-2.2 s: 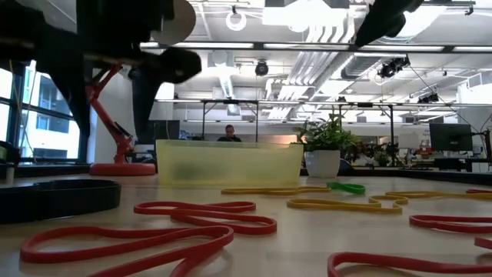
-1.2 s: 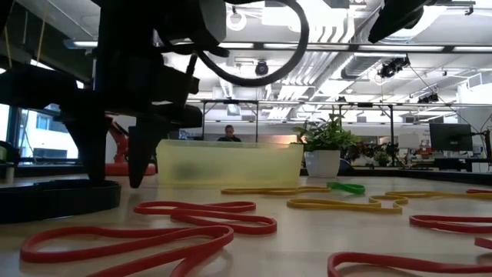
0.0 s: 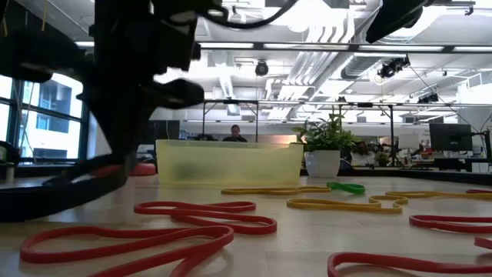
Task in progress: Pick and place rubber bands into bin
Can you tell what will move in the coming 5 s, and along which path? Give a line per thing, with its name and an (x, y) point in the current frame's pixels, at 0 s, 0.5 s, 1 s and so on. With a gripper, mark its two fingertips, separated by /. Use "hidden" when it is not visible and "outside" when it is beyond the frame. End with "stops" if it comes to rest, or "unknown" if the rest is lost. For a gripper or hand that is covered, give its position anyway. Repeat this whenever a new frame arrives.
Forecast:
black rubber band: (60, 190) (115, 143) (171, 96) (202, 86) (206, 121) (202, 145) (198, 150) (197, 157) stops
robot's left gripper: (128, 148)/(127, 148) (168, 67)/(168, 67) (192, 38)/(192, 38) (204, 56)/(204, 56) (211, 96)/(211, 96) (200, 118)/(200, 118) (196, 120)/(196, 120) (199, 119)/(194, 123) (210, 84)/(201, 83) (206, 28)/(195, 25) (202, 23)/(191, 19)
robot's right gripper: (369, 36)/(366, 42) (368, 36)/(366, 42) (362, 36)/(362, 42) (355, 38)/(356, 44) (353, 38)/(354, 44) (353, 38)/(354, 43) (352, 38)/(354, 43) (352, 38)/(354, 43) (363, 72)/(361, 81) (362, 132)/(360, 140) (350, 172)/(350, 174)

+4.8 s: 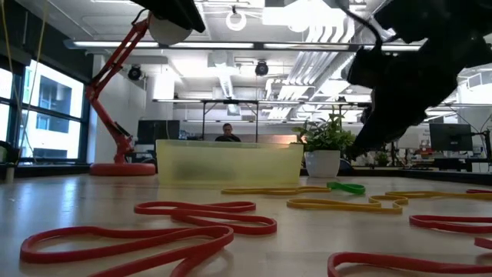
robot's right gripper: (353, 152)/(350, 156) (344, 175)/(343, 176) (340, 180)/(334, 179) (345, 182)/(335, 179) (341, 176)/(330, 174) (352, 165)/(341, 167) (346, 179)/(342, 181) (342, 176)/(340, 180) (338, 178)/(337, 180) (340, 198)/(340, 199) (343, 200)/(343, 200)

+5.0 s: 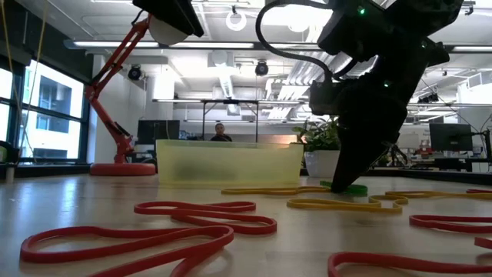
green rubber band: (344, 187) (347, 174) (318, 163) (289, 152) (265, 143) hidden hidden hidden hidden hidden hidden
robot's left gripper: (201, 27)/(193, 25) (202, 28)/(193, 26) (205, 25)/(197, 23) (209, 21)/(203, 18) (209, 21)/(203, 18) (205, 25)/(199, 22) (205, 26)/(199, 24) (205, 26)/(199, 24) (205, 26)/(199, 24) (205, 26)/(199, 25) (142, 38)/(116, 29)
robot's right gripper: (343, 200)/(343, 200) (339, 164)/(339, 164) (295, 86)/(295, 86) (266, 98)/(266, 98) (250, 133)/(250, 134) (247, 141)/(247, 141) (254, 148)/(254, 148) (251, 147)/(255, 149) (254, 142)/(259, 146) (287, 86)/(287, 93) (366, 79)/(359, 86)

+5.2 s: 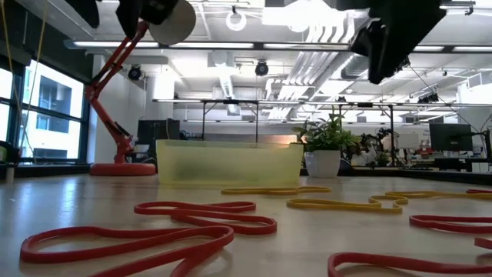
small black rubber band: hidden hidden hidden hidden hidden hidden (3, 164) (131, 106) (204, 100) (198, 128) hidden
robot's left gripper: (129, 26)/(96, 14) (87, 49)/(35, 36) (39, 84)/outside (31, 139)/outside (30, 164)/outside outside outside (177, 78)/(176, 78) (218, 102)/(218, 102) (199, 131)/(199, 131) (198, 142)/(198, 142)
robot's right gripper: (385, 76)/(376, 84) (473, 110)/(457, 119) (471, 107)/(459, 115) (464, 106)/(454, 113) (466, 106)/(455, 114) (469, 107)/(457, 115) (469, 107)/(457, 115) (462, 108)/(452, 114) (446, 108)/(440, 115) (404, 107)/(404, 113) (381, 103)/(384, 111)

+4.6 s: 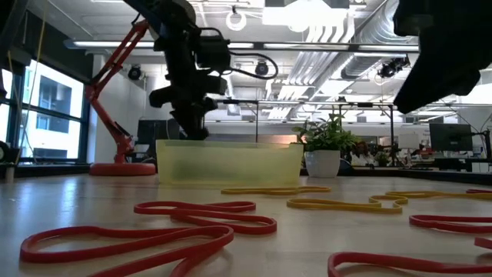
yellow rubber band: (276, 191) (276, 191) (276, 191) (276, 191) (276, 191) (276, 191) (276, 191) (276, 190) (278, 189) (281, 189) (285, 183)
robot's left gripper: (195, 137)/(195, 137) (198, 142)/(198, 142) (196, 142)/(191, 143) (215, 86)/(207, 85) (204, 44)/(190, 42) (166, 52)/(155, 49) (142, 46)/(134, 44) stops
robot's right gripper: (397, 104)/(398, 111) (379, 102)/(382, 109) (378, 101)/(380, 108) (408, 120)/(408, 125) (354, 103)/(349, 109) (314, 128)/(306, 134) (292, 166)/(282, 169) (285, 184)/(277, 186) (304, 195)/(297, 197) (302, 200)/(299, 200) (303, 203)/(303, 203)

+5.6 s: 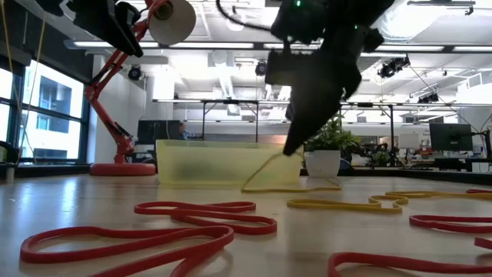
yellow rubber band: (290, 177) (289, 168) (283, 135) (275, 109) (271, 116) (263, 144) (263, 149) hidden hidden hidden hidden
robot's left gripper: (141, 48)/(134, 46) (142, 48)/(135, 46) (143, 48)/(136, 47) (149, 44)/(144, 42) (151, 47)/(146, 45) (155, 46)/(150, 45) stops
robot's right gripper: (287, 153)/(287, 153) (282, 138)/(282, 138) (274, 92)/(274, 92) (260, 64)/(260, 64) (259, 74)/(259, 74) (251, 110)/(251, 110) (253, 117)/(253, 117) (252, 116)/(255, 120) (287, 99)/(285, 105) (375, 120)/(369, 125) (434, 153)/(411, 156)

